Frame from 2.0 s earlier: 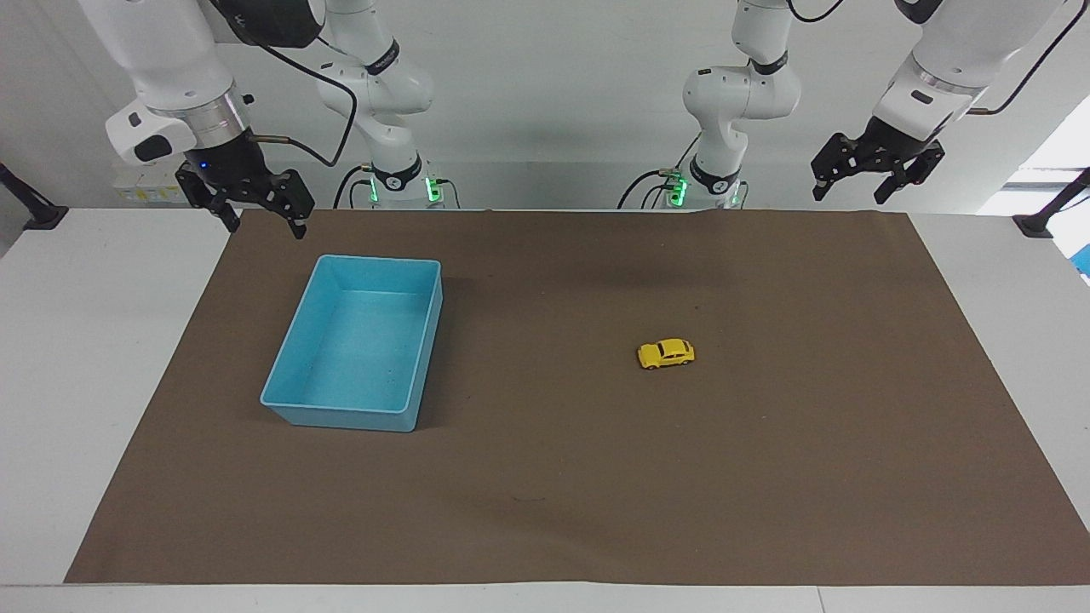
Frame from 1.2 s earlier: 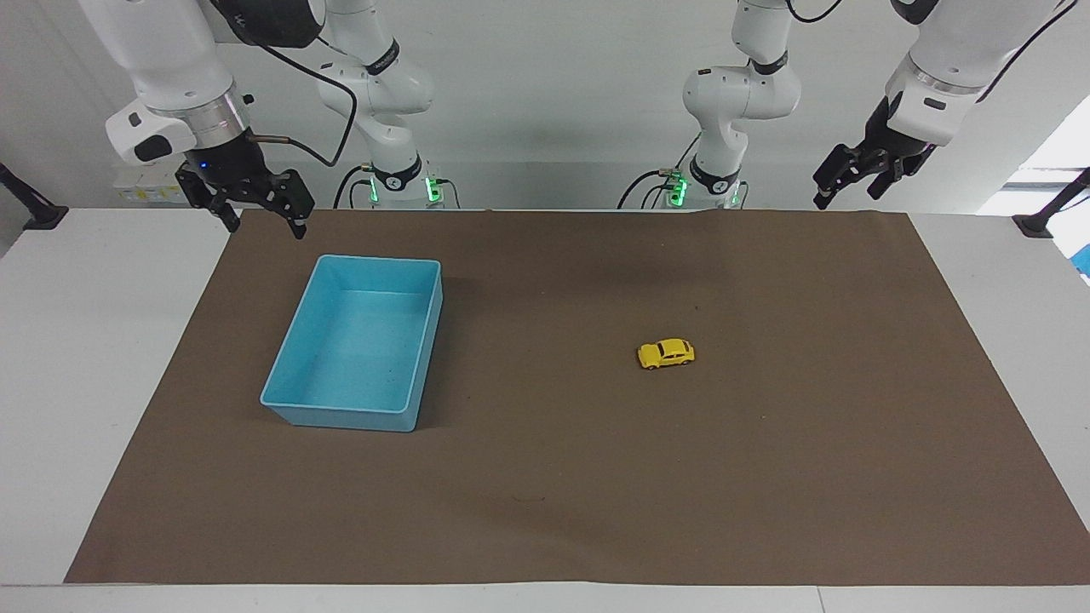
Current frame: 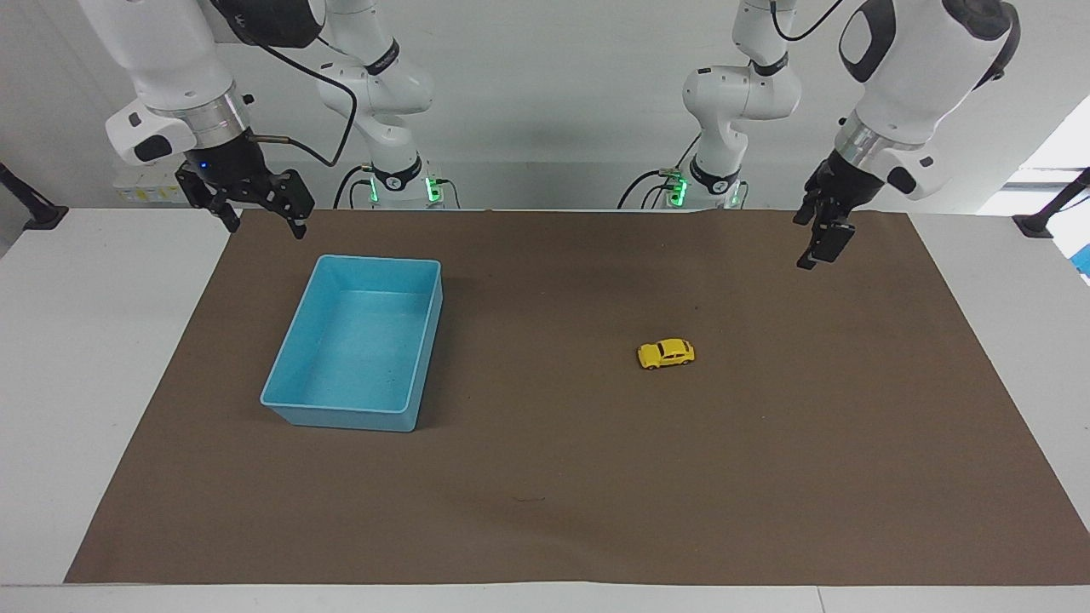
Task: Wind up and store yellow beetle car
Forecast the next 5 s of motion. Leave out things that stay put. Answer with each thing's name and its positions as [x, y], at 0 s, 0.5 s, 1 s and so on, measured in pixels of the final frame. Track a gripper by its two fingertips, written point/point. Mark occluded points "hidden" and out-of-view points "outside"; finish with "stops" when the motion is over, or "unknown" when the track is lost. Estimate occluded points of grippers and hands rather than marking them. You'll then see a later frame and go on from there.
yellow beetle toy car: [666, 352] [666, 352] [666, 352] [666, 352] [666, 352] [666, 352] [666, 352] [672, 355] [693, 354] [717, 352] [714, 353]
robot's left gripper: [807, 264]/[802, 224] [787, 299]/[761, 257] [753, 330]/[722, 291] [704, 351]/[678, 314] [681, 352]/[659, 315] [685, 363]/[663, 327] [687, 373]/[665, 337] [679, 367]/[671, 350] [702, 365]/[693, 348] [727, 362]/[718, 345] [739, 367]/[724, 340]

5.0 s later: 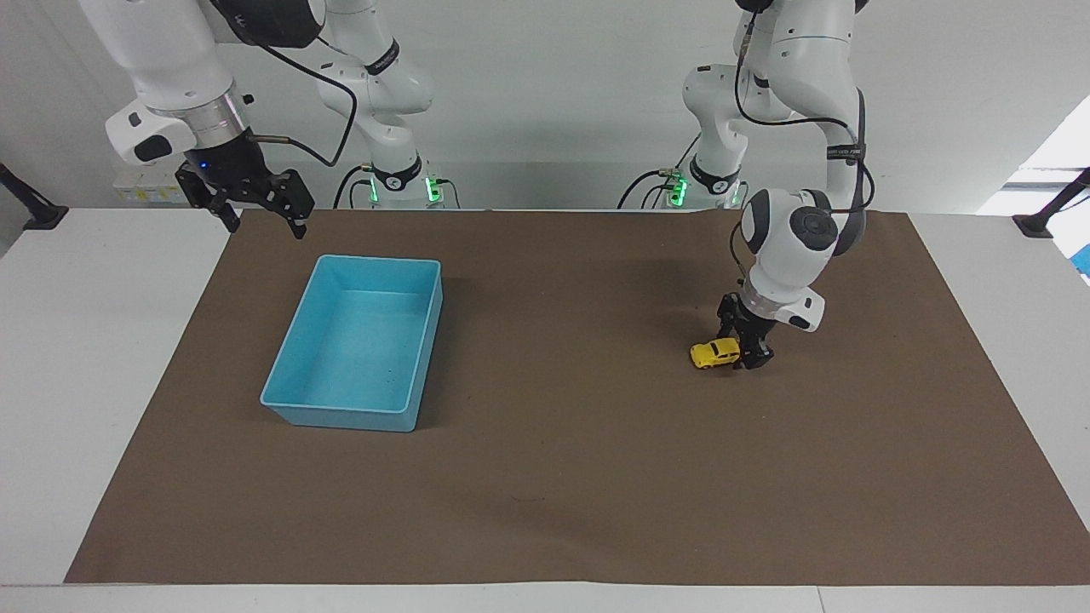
yellow beetle toy car: [717, 352] [625, 370] [501, 399] [453, 410] stops
robot's left gripper: [739, 366]/[724, 341] [748, 367]/[725, 328] [758, 370]/[732, 330] [782, 351]/[750, 312] [795, 325]/[774, 285] [846, 301]/[833, 266] [879, 286]/[882, 258] [869, 272]/[904, 255] [847, 245]/[901, 241] [833, 239]/[890, 239] [829, 238]/[887, 238]
robot's right gripper: [236, 227]/[298, 234] [236, 227]/[298, 234] [236, 227]/[298, 234] [236, 227]/[298, 234] [222, 226]/[283, 234] [224, 227]/[285, 234] [265, 248]/[321, 261] [297, 284]/[334, 316] [355, 322]/[366, 364] [423, 348]/[416, 392] [455, 375]/[449, 418]

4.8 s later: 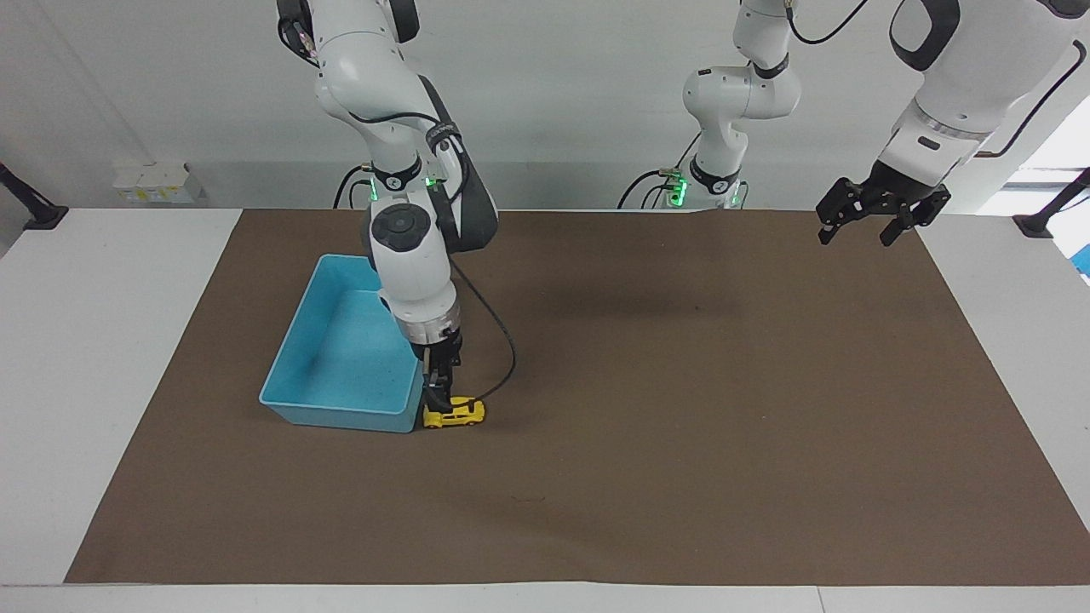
yellow beetle toy car: [453, 410] [453, 410] [463, 408] [474, 402] [469, 367] [453, 338] [423, 317] [386, 310] [354, 306] [354, 314] [359, 323]
robot's right gripper: [452, 366]/[445, 409] [454, 386]/[449, 428] [451, 396]/[450, 431] [475, 395]/[477, 416] [474, 357]/[476, 380] [451, 326]/[457, 348] [421, 303]/[437, 321] [379, 291]/[403, 303] [348, 294]/[375, 301] [348, 300]/[373, 303] [350, 317]/[374, 317]

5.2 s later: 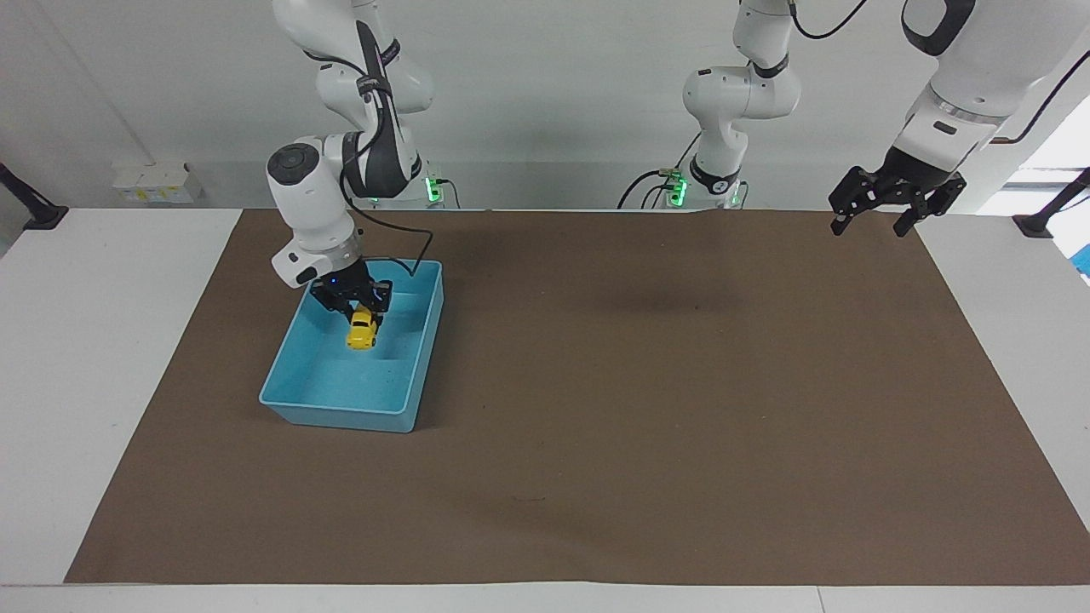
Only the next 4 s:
robot's right gripper: [354, 321]/[378, 322] [364, 330]/[386, 330] [352, 325]/[395, 324] [326, 306]/[375, 304] [284, 266]/[338, 267] [267, 227]/[324, 231] [250, 211]/[309, 219] stops

